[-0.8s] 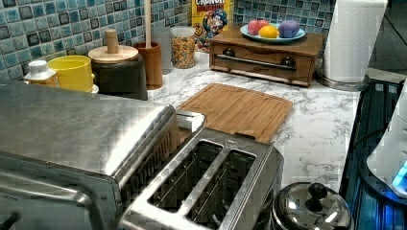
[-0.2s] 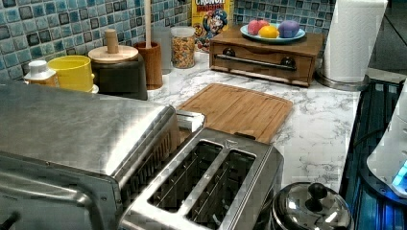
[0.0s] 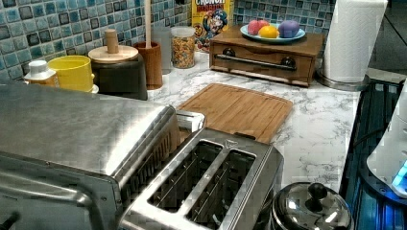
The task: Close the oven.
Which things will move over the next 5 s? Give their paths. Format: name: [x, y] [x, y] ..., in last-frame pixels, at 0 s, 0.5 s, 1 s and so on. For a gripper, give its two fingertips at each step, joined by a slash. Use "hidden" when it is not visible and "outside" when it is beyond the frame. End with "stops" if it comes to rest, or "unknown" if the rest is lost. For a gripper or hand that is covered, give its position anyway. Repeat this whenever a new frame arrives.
black robot gripper: [179, 4]/[183, 2] [177, 21]/[181, 18] [177, 41]/[181, 37] [167, 66]/[171, 61] [157, 94]/[162, 88] [160, 110]/[165, 104] [160, 115]/[165, 108] [161, 115]/[166, 108] [159, 115]/[164, 108] [157, 114]/[162, 107] [144, 106]/[149, 100]

